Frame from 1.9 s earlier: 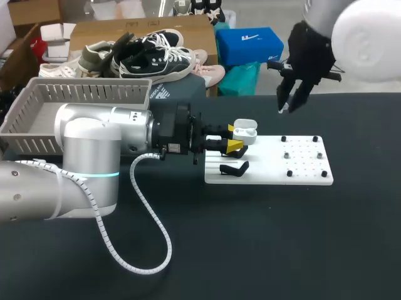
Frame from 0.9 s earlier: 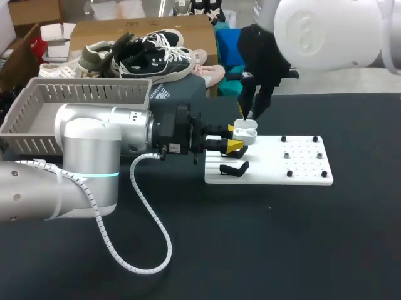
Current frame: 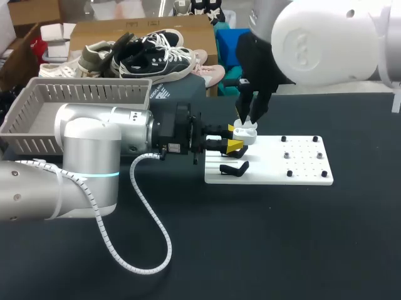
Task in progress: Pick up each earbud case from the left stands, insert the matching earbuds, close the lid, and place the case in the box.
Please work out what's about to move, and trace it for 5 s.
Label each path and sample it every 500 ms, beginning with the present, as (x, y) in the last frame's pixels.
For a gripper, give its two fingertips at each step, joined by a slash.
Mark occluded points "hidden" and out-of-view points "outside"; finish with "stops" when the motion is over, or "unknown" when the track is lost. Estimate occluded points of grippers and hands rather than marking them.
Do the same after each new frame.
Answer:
white earbud: (247, 121) (243, 124) (242, 126) (242, 127) (241, 129) stops
robot's right gripper: (244, 121)/(250, 121) (238, 124)/(245, 123) (240, 127)/(246, 127) (239, 128)/(245, 127) (239, 129)/(245, 129) (225, 129)/(252, 126) (233, 133)/(272, 127) (242, 134)/(281, 129) (240, 132)/(279, 129) (240, 130)/(279, 127) (245, 138)/(284, 135)

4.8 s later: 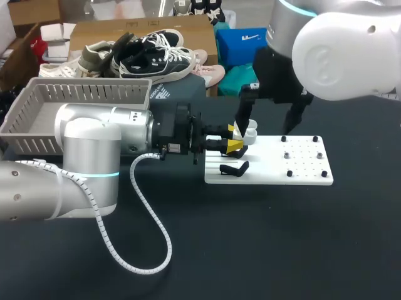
white earbud case: (245, 133) (245, 133) (245, 133) (245, 133) (245, 133) (245, 133) (245, 133) (245, 134) (244, 135) (221, 121) (167, 114)
robot's left gripper: (242, 134)/(242, 143) (242, 134)/(242, 143) (242, 134)/(242, 143) (242, 134)/(242, 142) (242, 134)/(242, 142) (242, 134)/(242, 142) (242, 134)/(242, 142) (242, 134)/(242, 143) (242, 134)/(242, 143) (217, 121)/(218, 129) (160, 116)/(163, 122)
robot's right gripper: (244, 135)/(283, 132) (245, 138)/(284, 136) (244, 136)/(283, 134) (244, 123)/(282, 123) (253, 106)/(291, 109) (250, 111)/(287, 114) (248, 119)/(285, 121) (248, 122)/(286, 124) (250, 114)/(288, 117) (259, 115)/(296, 119) (258, 115)/(296, 119)

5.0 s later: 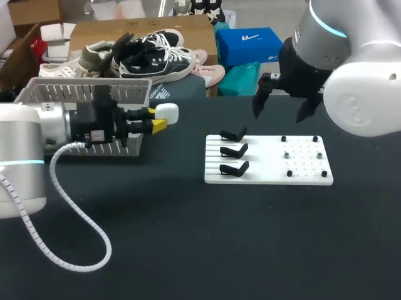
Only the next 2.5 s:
white earbud case: (167, 114) (117, 115) (108, 111) (124, 129) (127, 126) (127, 127)
robot's left gripper: (160, 116)/(163, 122) (111, 118)/(116, 122) (101, 114)/(108, 117) (105, 90)/(129, 107) (131, 103)/(153, 126) (136, 117)/(153, 142)

